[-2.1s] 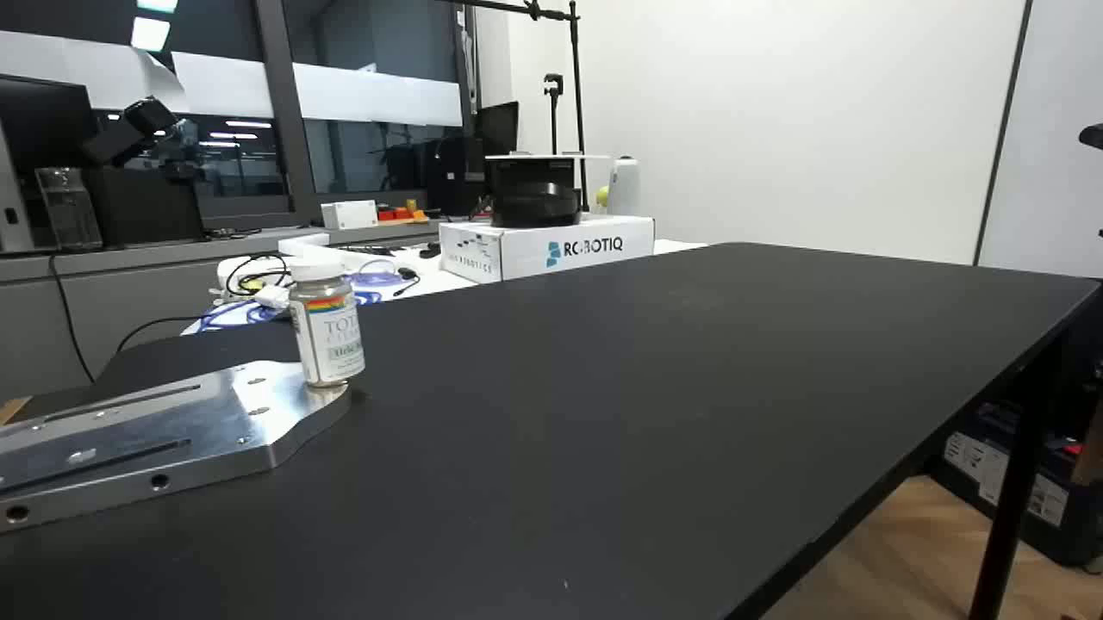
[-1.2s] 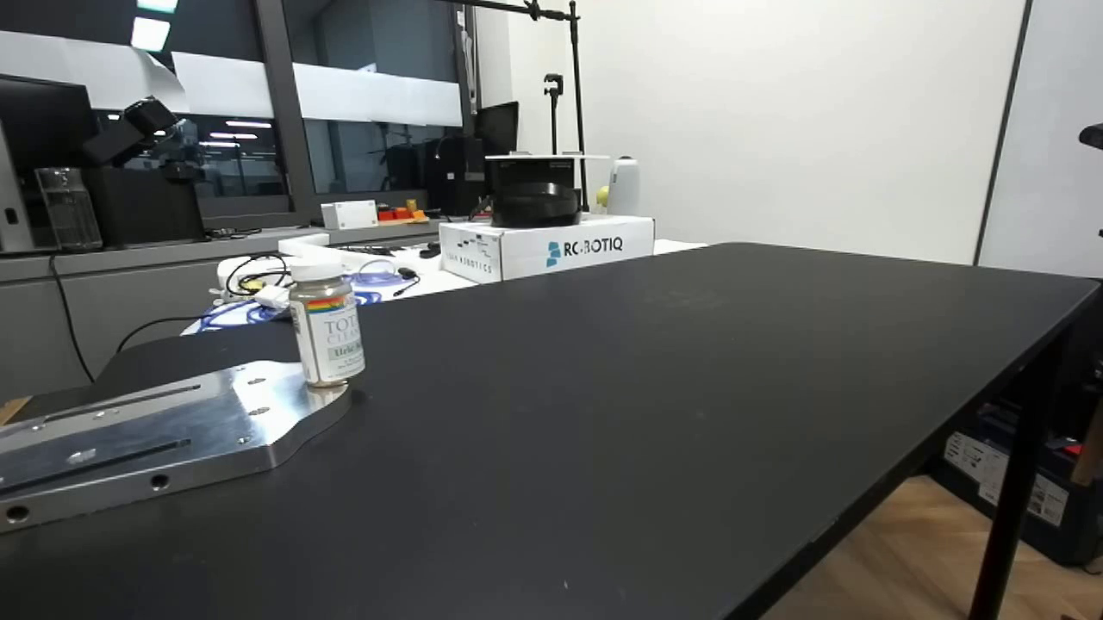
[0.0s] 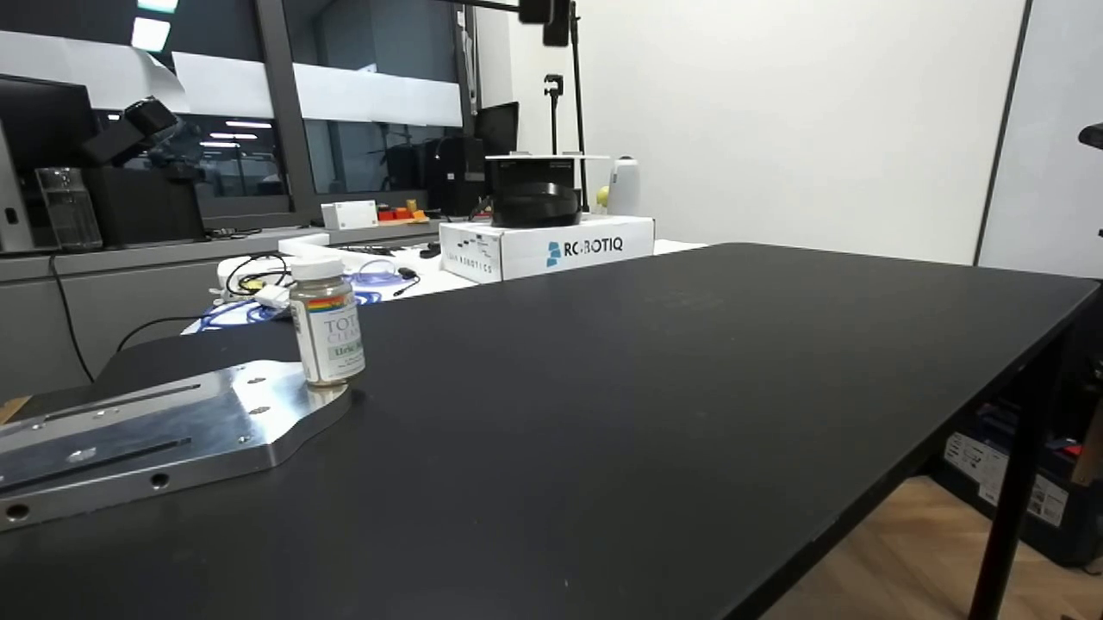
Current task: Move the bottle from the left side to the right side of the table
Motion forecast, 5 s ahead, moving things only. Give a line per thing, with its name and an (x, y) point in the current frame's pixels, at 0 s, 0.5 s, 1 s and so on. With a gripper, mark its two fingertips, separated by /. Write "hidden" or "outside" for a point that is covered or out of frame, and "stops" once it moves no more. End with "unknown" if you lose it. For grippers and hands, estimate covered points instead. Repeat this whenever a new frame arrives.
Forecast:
small bottle with white cap and label: (327, 320) (327, 320) (327, 320) (327, 320) (327, 320) (327, 320) (327, 320) (327, 320) (327, 320) (320, 282) (354, 196)
gripper: (554, 44)/(535, 22) (515, 81)/(487, 55) (514, 93)/(487, 74) (466, 142)/(431, 134) (382, 187)/(337, 187) (360, 204)/(325, 212) (359, 232)/(329, 244) (351, 251)/(322, 266) (347, 271)/(328, 283) (329, 246)/(314, 254) (364, 160)/(350, 164)

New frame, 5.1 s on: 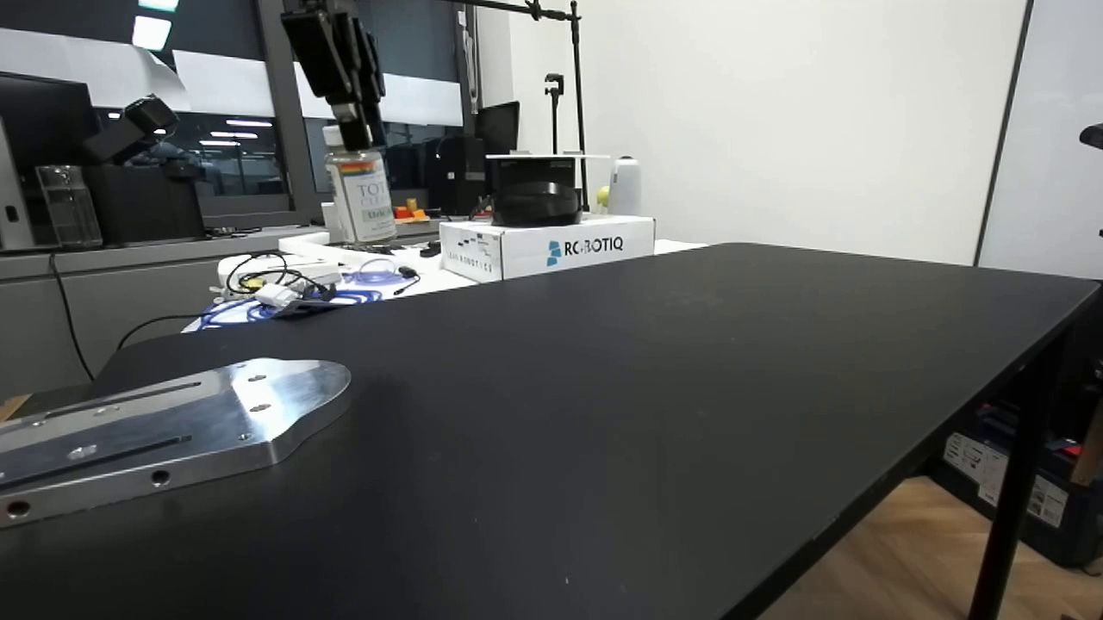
small bottle with white cap and label: (358, 184) (403, 141) (419, 128) (419, 129) (432, 114) (449, 94) (473, 77) (483, 70) (509, 93) (547, 130) (582, 179)
gripper: (372, 148)/(358, 152) (419, 97)/(404, 99) (431, 88)/(415, 89) (432, 89)/(415, 90) (435, 88)/(418, 91) (460, 64)/(441, 65) (493, 46)/(472, 43) (504, 41)/(482, 37) (505, 45)/(483, 42) (562, 105)/(543, 105) (601, 161)/(582, 162)

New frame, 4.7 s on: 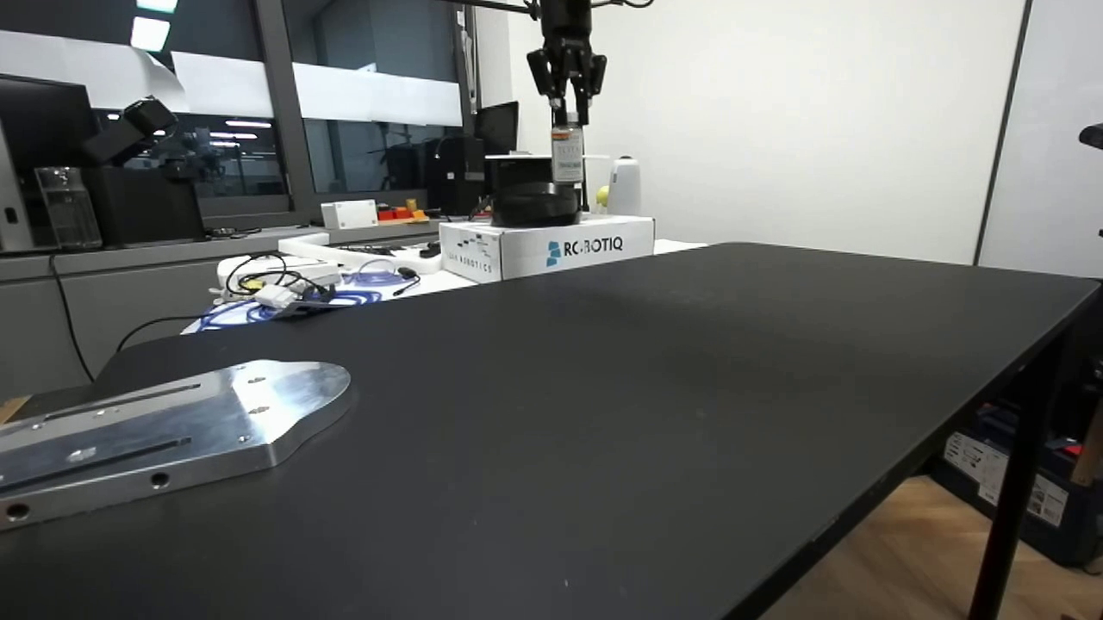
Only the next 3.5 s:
small bottle with white cap and label: (567, 148) (588, 193) (591, 220) (599, 234) (607, 248) stops
gripper: (582, 127)/(563, 127) (603, 173)/(584, 174) (606, 201)/(587, 202) (613, 220)/(594, 221) (621, 231)/(602, 233) (627, 231)/(601, 233) (616, 172)/(572, 171) (604, 121)/(556, 117)

